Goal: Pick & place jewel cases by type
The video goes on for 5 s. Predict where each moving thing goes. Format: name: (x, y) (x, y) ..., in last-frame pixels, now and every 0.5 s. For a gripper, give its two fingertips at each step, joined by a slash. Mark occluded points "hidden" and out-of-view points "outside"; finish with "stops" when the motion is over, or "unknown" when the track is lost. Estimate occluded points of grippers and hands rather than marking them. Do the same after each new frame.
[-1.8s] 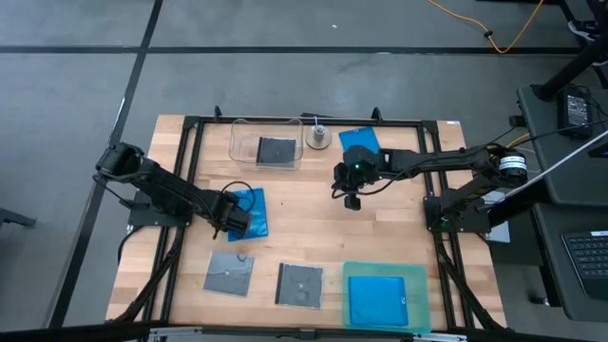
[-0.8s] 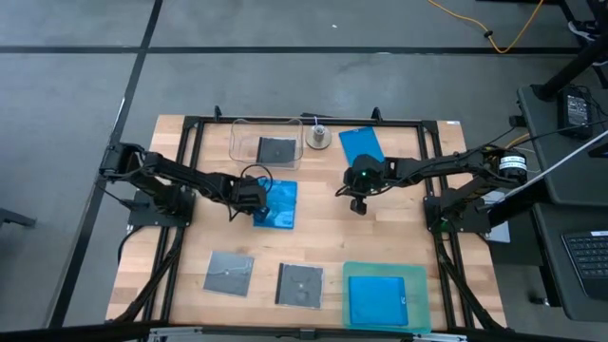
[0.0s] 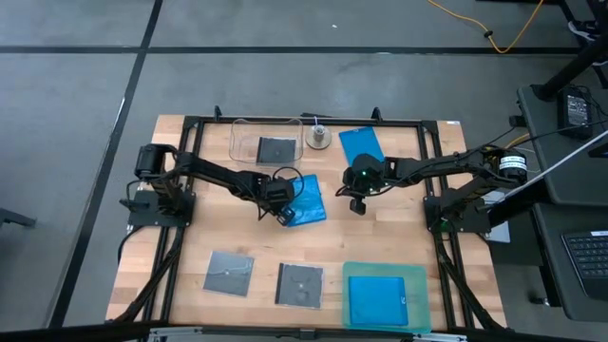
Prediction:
robot's left gripper: (281, 209)/(281, 209) (281, 208)/(281, 208) (281, 206)/(282, 206) (283, 205)/(283, 205) (274, 192)/(274, 192) (279, 192)/(281, 192) (282, 193)/(289, 194) (290, 203)/(299, 202) (297, 205)/(305, 204) (298, 208)/(306, 208) (277, 210)/(287, 211)
robot's right gripper: (341, 194)/(341, 193) (336, 202)/(336, 202) (332, 204)/(332, 203) (332, 204)/(332, 204) (331, 203)/(331, 202) stops

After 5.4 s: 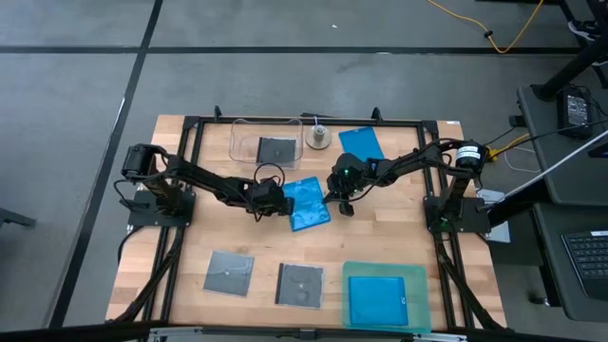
blue Blu-ray case: (305, 204) (307, 203) (306, 198) (306, 194) (304, 189) (302, 184) (291, 157) (287, 136) (287, 135) (283, 141) (272, 148)
robot's left gripper: (279, 209)/(289, 210) (287, 207)/(296, 206) (289, 201)/(298, 200) (297, 195)/(305, 194) (297, 197)/(300, 197) (296, 189)/(297, 189) (282, 160)/(283, 160) (275, 140)/(275, 141) (276, 139)/(276, 140) (269, 138)/(269, 140) (254, 138)/(255, 140)
robot's right gripper: (327, 202)/(327, 201) (327, 202)/(327, 202) (327, 202)/(327, 202) (326, 201)/(326, 201) (326, 201)/(326, 200) (330, 195)/(330, 195) (332, 173)/(332, 172) (337, 160)/(337, 160) stops

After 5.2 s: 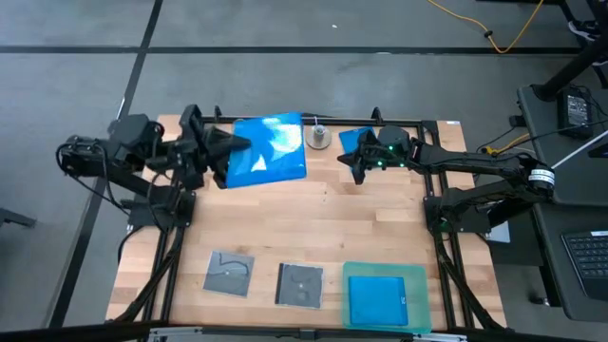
blue Blu-ray case: (267, 151) (275, 165) (275, 181) (276, 184) (274, 182) (279, 173) (283, 162) (283, 153) (281, 146) (287, 153) (293, 146)
robot's left gripper: (252, 144)/(252, 146) (258, 169)/(259, 169) (257, 177)/(258, 177) (257, 180)/(257, 182) (261, 179)/(261, 181) (266, 174)/(266, 176) (270, 172)/(270, 173) (270, 158)/(271, 158) (269, 152)/(269, 152) (275, 158)/(276, 159) (279, 150)/(280, 152)
robot's right gripper: (338, 158)/(338, 158) (338, 156)/(338, 155) (338, 155)/(339, 155) (339, 156)/(339, 155) (339, 156)/(339, 155) (339, 156)/(339, 155) (338, 155)/(338, 155) (337, 155)/(338, 154) (334, 149)/(334, 148) (332, 147)/(332, 142) (340, 142)/(334, 135)

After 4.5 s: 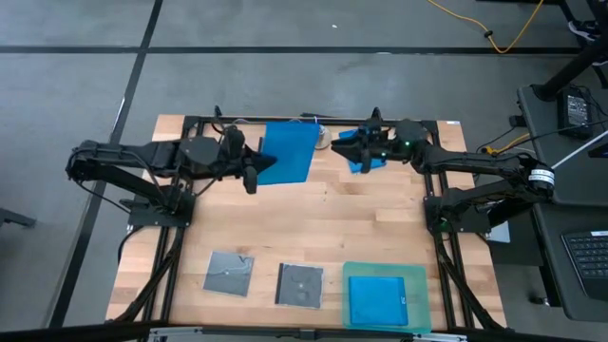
blue Blu-ray case: (287, 153) (293, 146) (306, 145) (319, 142) (319, 139) (319, 145) (329, 175) (360, 209) (391, 234) (386, 256) (381, 276)
robot's left gripper: (275, 158)/(276, 159) (279, 150)/(280, 152) (294, 150)/(294, 151) (306, 146)/(307, 147) (306, 142)/(306, 144) (279, 127)/(278, 132) (263, 123)/(263, 129) (264, 129)/(265, 136) stops
robot's right gripper: (332, 147)/(332, 142) (340, 142)/(334, 135) (340, 143)/(335, 134) (340, 144)/(335, 135) (338, 139)/(337, 138) (337, 139)/(337, 137) (338, 171)/(337, 170) (374, 191)/(373, 190) (397, 222)/(396, 221) (395, 247)/(394, 246) (378, 266)/(377, 264)

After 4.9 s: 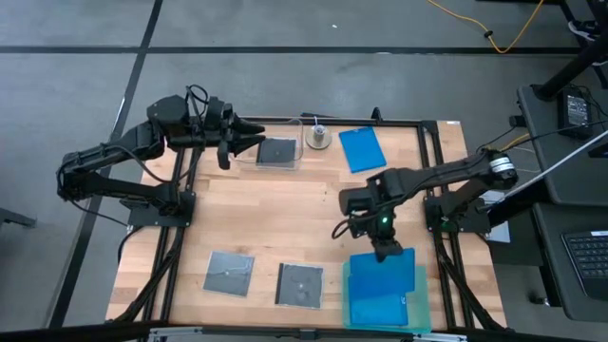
blue Blu-ray case: (382, 274) (378, 288) (379, 297) stops
robot's left gripper: (265, 131)/(265, 139) (266, 138)/(265, 146) (268, 138)/(268, 146) (268, 138)/(268, 146) (268, 137)/(269, 145) (269, 136)/(269, 144) (269, 135)/(269, 143) (277, 141)/(278, 149) (286, 139)/(289, 146) (287, 132)/(291, 140) (287, 132)/(291, 140)
robot's right gripper: (380, 263)/(379, 261) (374, 278)/(374, 276) (377, 286)/(377, 285) (377, 285)/(377, 283) (378, 288)/(378, 282) (386, 283)/(387, 275) (367, 219)/(369, 208) (362, 161)/(363, 156) (366, 142)/(366, 142) (365, 154)/(365, 154) (357, 178)/(357, 178)

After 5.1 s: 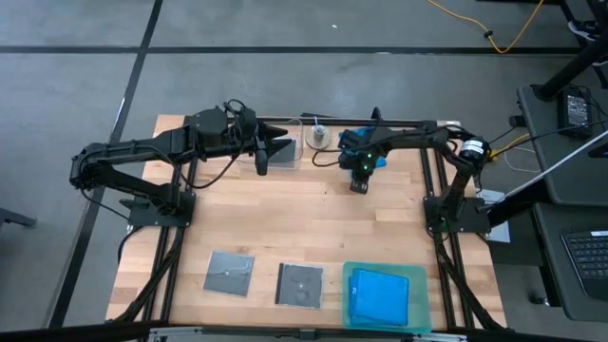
blue Blu-ray case: (362, 150) (362, 150) (362, 150) (362, 150) (362, 150) (357, 164) (354, 170) (354, 171) (352, 178) (345, 197) (337, 215)
robot's left gripper: (288, 133)/(291, 141) (287, 132)/(290, 140) (285, 126)/(289, 133) (284, 120)/(288, 127) (284, 120)/(288, 127) (285, 122)/(289, 130) (288, 132)/(291, 139) (289, 136)/(291, 144) (289, 134)/(291, 142) (289, 135)/(291, 143) (291, 143)/(292, 151)
robot's right gripper: (355, 182)/(356, 182) (356, 160)/(356, 160) (363, 150)/(363, 150) (365, 153)/(365, 152) (363, 159)/(363, 159) (361, 171)/(361, 171) (344, 193)/(344, 193) (341, 179)/(341, 179) (348, 182)/(348, 182) (338, 207)/(338, 207) (327, 235)/(327, 234)

